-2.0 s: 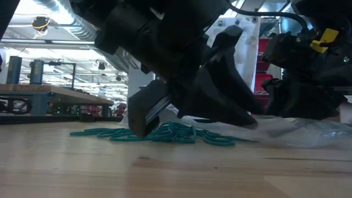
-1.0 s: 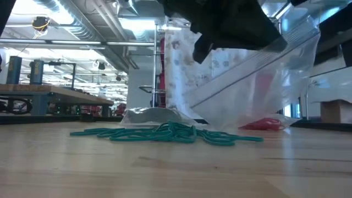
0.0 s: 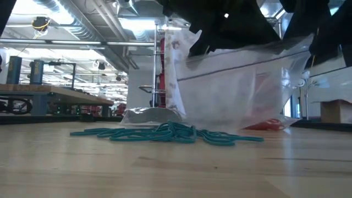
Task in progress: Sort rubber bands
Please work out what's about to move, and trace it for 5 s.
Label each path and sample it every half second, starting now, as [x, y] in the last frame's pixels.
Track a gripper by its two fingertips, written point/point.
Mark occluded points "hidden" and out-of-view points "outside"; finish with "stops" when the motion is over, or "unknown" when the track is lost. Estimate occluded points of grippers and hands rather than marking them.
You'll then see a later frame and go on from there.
clear zip bag: [242, 87] [241, 90] [246, 98] [250, 101] [249, 98] [247, 97] [241, 79] [235, 61] [232, 51] [231, 46] [231, 41]
robot's left gripper: [283, 48]/[283, 48] [281, 50]/[281, 50] [254, 31]/[254, 31] [267, 37]/[274, 30] [259, 63]/[273, 54] [260, 85]/[273, 79] [242, 93]/[247, 93] [245, 30]/[245, 30] [228, 45]/[228, 45] [226, 50]/[226, 50] [247, 21]/[247, 21]
robot's right gripper: [308, 53]/[284, 50] [275, 59]/[274, 59] [307, 74]/[306, 74] [291, 76]/[291, 76] [286, 74]/[286, 74] [281, 69]/[281, 69] [275, 58]/[275, 58] [283, 89]/[283, 89] [283, 68]/[279, 68] [250, 32]/[243, 32] [243, 64]/[240, 61]

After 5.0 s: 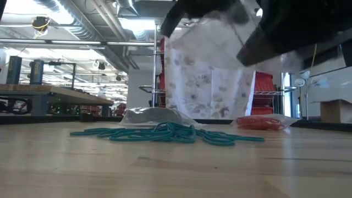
clear zip bag: [231, 41] [221, 37] [212, 33] [125, 52] [127, 46] [138, 41] [159, 50] [179, 55] [188, 51] [186, 43] [169, 35]
teal rubber band: [233, 137] [233, 137] [233, 137] [233, 137] [233, 137] [238, 124] hidden hidden hidden [215, 34] [188, 50]
robot's left gripper: [247, 21]/[247, 21] [244, 15]/[244, 15] [217, 17]/[217, 17] [144, 42]/[144, 42] [140, 39]/[140, 39] [161, 24]/[161, 24] [172, 37]/[172, 37] [190, 35]/[190, 35] [197, 33]/[197, 33] [197, 25]/[197, 25] [173, 21]/[173, 21]
robot's right gripper: [243, 64]/[240, 61] [241, 42]/[233, 36] outside [283, 53]/[261, 51] [254, 143]/[246, 137] [260, 136]/[260, 136] outside outside outside outside outside

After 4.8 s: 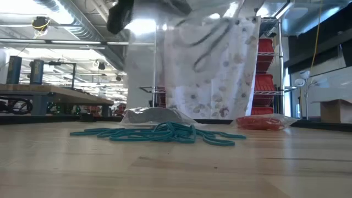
clear zip bag: [179, 34] [155, 36] [155, 37] [155, 37] [159, 40] [164, 45] [177, 47] [186, 40] [188, 41] [182, 38] [161, 31]
teal rubber band: [203, 43] [165, 61] [165, 61] [164, 62] [166, 66] [170, 73] [181, 75] [192, 67] [191, 71] [184, 69] [161, 62]
teal rubber band: [222, 135] [222, 135] [220, 135] [218, 135] hidden hidden hidden hidden hidden [212, 23] [182, 23]
robot's left gripper: [191, 12]/[191, 12] [166, 25]/[166, 25] [165, 26]/[165, 26] [166, 25]/[166, 25] [167, 25]/[167, 25] [167, 25]/[167, 25] [186, 28]/[186, 28] [192, 24]/[192, 24] [192, 26]/[192, 26] [191, 23]/[191, 23] [191, 22]/[191, 22]
robot's right gripper: outside [251, 72]/[246, 72] [227, 119]/[232, 122] [213, 136]/[219, 136] [221, 134]/[221, 134] [239, 43]/[239, 43] outside outside outside outside outside

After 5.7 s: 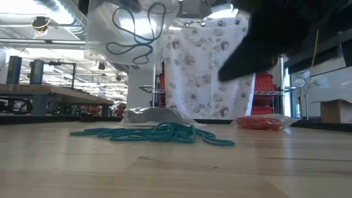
clear zip bag: [131, 21] [131, 21] [131, 22] [142, 37] [157, 54] [176, 58] [183, 51] [167, 39] [150, 26] [137, 16] [137, 16]
teal rubber band: [130, 53] [131, 53] [131, 53] [142, 71] [157, 90] [176, 99] [180, 92] [166, 76] [151, 60] [140, 48] [138, 47]
teal rubber band: [139, 24] [140, 24] [140, 24] [155, 40] [175, 56] [196, 59] [199, 51] [181, 40] [162, 30] [147, 22] [145, 29]
teal rubber band: [216, 140] [212, 139] [208, 138] hidden hidden hidden [218, 15] [194, 11] [170, 8] [151, 8] [150, 20]
robot's left gripper: [141, 12]/[141, 12] [141, 13]/[141, 13] [142, 11]/[142, 11] [146, 11]/[146, 11] [168, 43]/[168, 43] [187, 47]/[187, 47] [196, 39]/[196, 39] [202, 31]/[202, 31] [182, 20]/[182, 20] [149, 6]/[149, 6] [150, 10]/[150, 10]
robot's right gripper: [221, 75]/[221, 80] [201, 141]/[204, 140] [204, 144]/[204, 144] [233, 68]/[233, 68] outside outside outside outside outside [225, 86]/[222, 84] [209, 142]/[207, 138]

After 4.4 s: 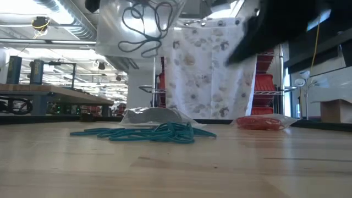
clear zip bag: [137, 16] [137, 16] [138, 19] [157, 39] [170, 53] [169, 54] [170, 54] [170, 54] [171, 53] [172, 53] [176, 52]
teal rubber band: [140, 48] [139, 47] [141, 50] [158, 71] [170, 88] [168, 91] [168, 91] [169, 90] [169, 90] [170, 90] [174, 89]
teal rubber band: [147, 21] [145, 28] [148, 25] [171, 44] [185, 63] [185, 66] [184, 66] [185, 66] [185, 66] [185, 67] [189, 65]
teal rubber band: [151, 6] [150, 18] [153, 13] [174, 33] [190, 54] [190, 56] [190, 56] [190, 56] [190, 56] [190, 59] [194, 57]
teal rubber band: [191, 132] [191, 132] [208, 117] [233, 59] [247, 22] [250, 17] [252, 7] hidden hidden [240, 37] [242, 7]
teal rubber band: [174, 130] [174, 130] [177, 131] [203, 105] [230, 92] [249, 117] [257, 140] [254, 139] [251, 137] stops
teal rubber band: [173, 138] [173, 138] [174, 138] [189, 125] [208, 117] [220, 129] [219, 142] stops
teal rubber band: [141, 137] [141, 137] [141, 137] [156, 133] [176, 132] [188, 136] stops
robot's left gripper: [149, 6]/[149, 6] [150, 10]/[150, 10] [150, 8]/[150, 8] [170, 23]/[170, 23] [182, 43]/[182, 43] [181, 43]/[181, 43] [181, 43]/[181, 43] [181, 42]/[181, 42] [182, 42]/[182, 42] [183, 43]/[183, 43] [188, 43]/[188, 43]
robot's right gripper: [232, 62]/[227, 64] [209, 140]/[207, 135] [230, 128]/[229, 128] outside outside outside outside outside [253, 25]/[253, 25] outside outside

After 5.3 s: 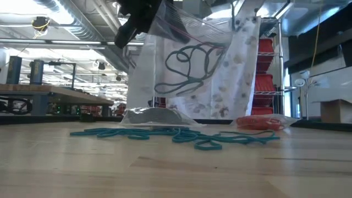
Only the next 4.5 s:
clear zip bag: [180, 51] [191, 46] [196, 40] [188, 46] [196, 50] [206, 43] [208, 39] [199, 36] [184, 33] [174, 32]
teal rubber band: [179, 87] [188, 81] [192, 75] [181, 83] [193, 90] [198, 83] [195, 78] [185, 75] [177, 74] [172, 71]
teal rubber band: [194, 63] [202, 53] [206, 47] [197, 61] [206, 56] [214, 51] [217, 52] [209, 50] [196, 46] [182, 43]
teal rubber band: [199, 54] [207, 46] [210, 38] [200, 53] [210, 46] [217, 39] [220, 41] [213, 37] [198, 36] [184, 36]
teal rubber band: [233, 8] hidden [212, 8] [196, 28] [202, 25] [207, 26] [213, 35] [208, 32] [194, 27] [181, 26]
robot's left gripper: [189, 42]/[189, 42] [196, 33]/[196, 33] [202, 26]/[202, 26] [190, 40]/[190, 40] [202, 45]/[202, 45] [210, 30]/[210, 30] [216, 23]/[216, 23] [209, 16]/[209, 16] [204, 19]/[204, 19] [184, 15]/[184, 15]
robot's right gripper: outside outside outside outside outside [217, 14]/[217, 14] [238, 37]/[238, 37] [228, 32]/[228, 32] outside [297, 32]/[273, 41]

